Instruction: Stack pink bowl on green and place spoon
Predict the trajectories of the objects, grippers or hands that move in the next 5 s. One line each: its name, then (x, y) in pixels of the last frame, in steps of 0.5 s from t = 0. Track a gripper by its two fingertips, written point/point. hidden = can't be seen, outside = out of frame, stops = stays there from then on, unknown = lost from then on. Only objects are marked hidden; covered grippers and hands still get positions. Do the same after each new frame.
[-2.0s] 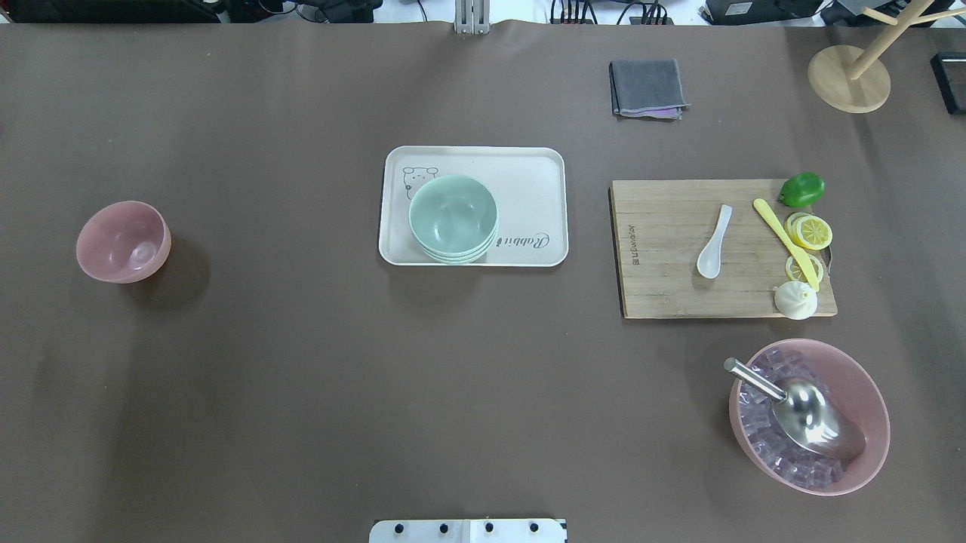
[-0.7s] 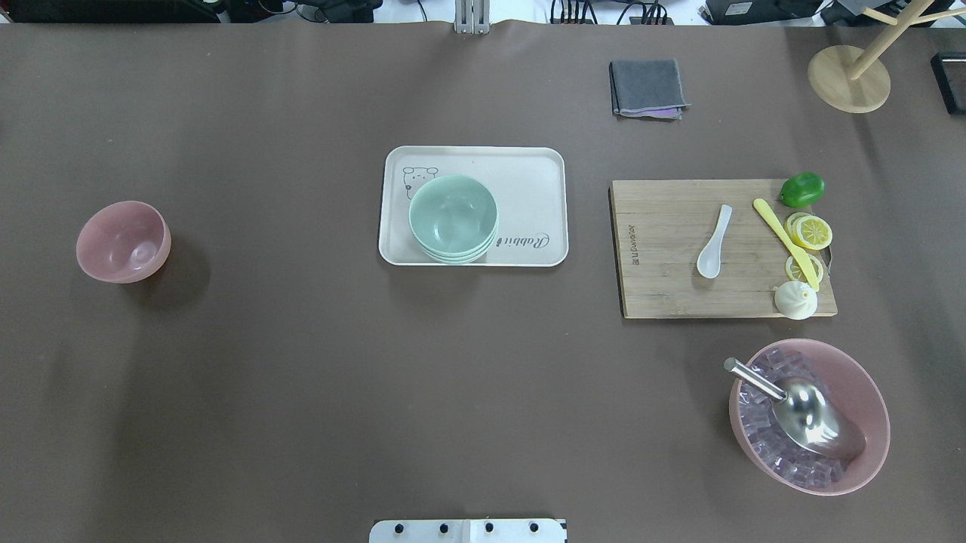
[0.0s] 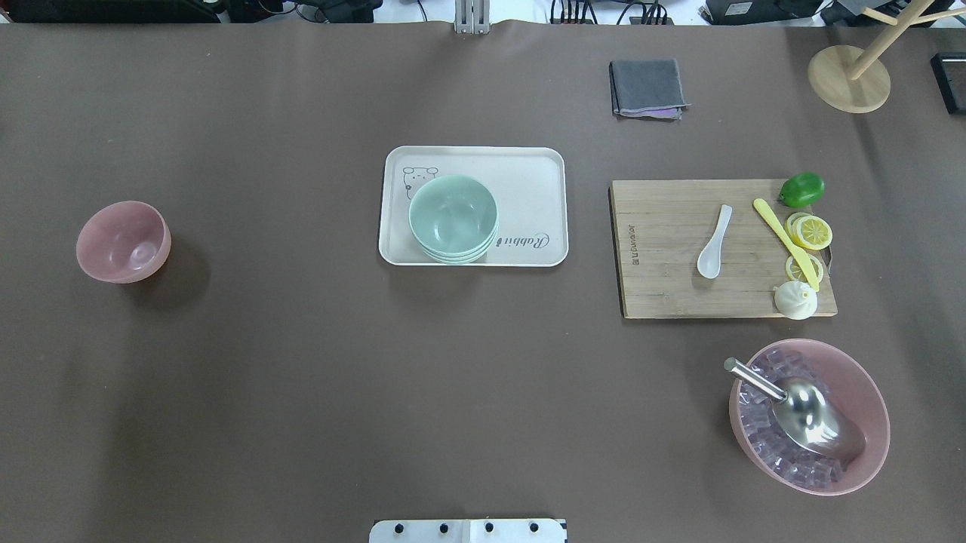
small pink bowl: (124, 241) (124, 241) (124, 241) (179, 211) (236, 180) (299, 159) (372, 159) (446, 160) (448, 187) (450, 208) (450, 208)
robot's left gripper: outside outside/(21, 276) (49, 250)/(88, 251) (80, 249)/(104, 251) (137, 214)/(138, 214) (292, 163)/(294, 162) (391, 171)/(393, 170) (417, 195)/(419, 194) (407, 210)/(437, 200) (391, 215)/(443, 198) (391, 215)/(443, 198)
robot's right gripper: outside outside (949, 224)/outside (915, 213)/(958, 196) (830, 205)/(873, 193) (721, 219)/(767, 217) (713, 235)/(755, 237) (715, 242)/(753, 245) (712, 241)/(746, 245) (696, 233)/(737, 238) (702, 231)/(730, 236)

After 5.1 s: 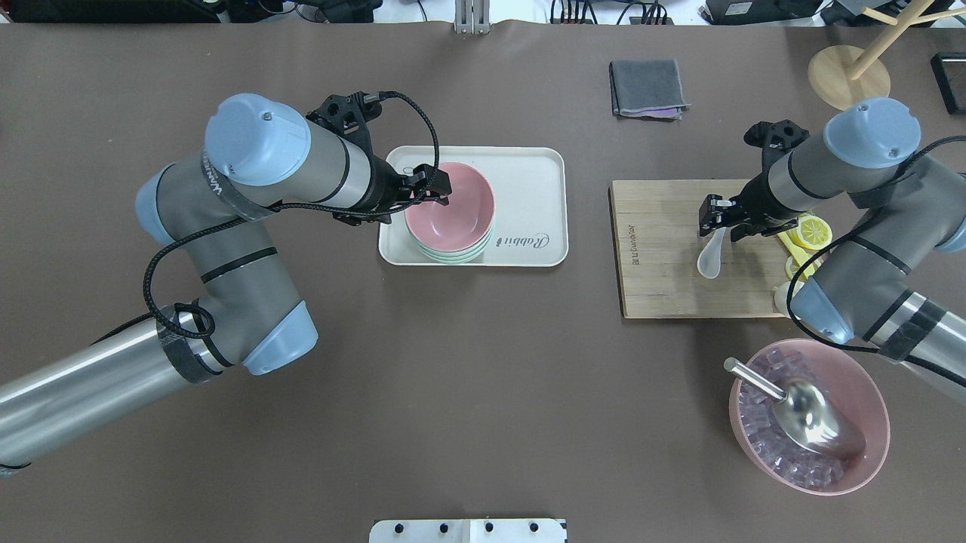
white soup spoon: (714, 246) (699, 239) (611, 224) (524, 208) (455, 196) stops
robot's left gripper: (391, 215)/(443, 199) (380, 219)/(432, 204) (288, 231)/(340, 224) (235, 212)/(287, 209) (226, 208)/(277, 204) (127, 197)/(179, 205) outside outside outside outside outside
robot's right gripper: (708, 232)/(728, 235) (691, 219)/(699, 220) (535, 185)/(544, 188) (467, 169)/(477, 174) (474, 163)/(514, 183) (728, 133)/(782, 140) (933, 123)/outside outside stops

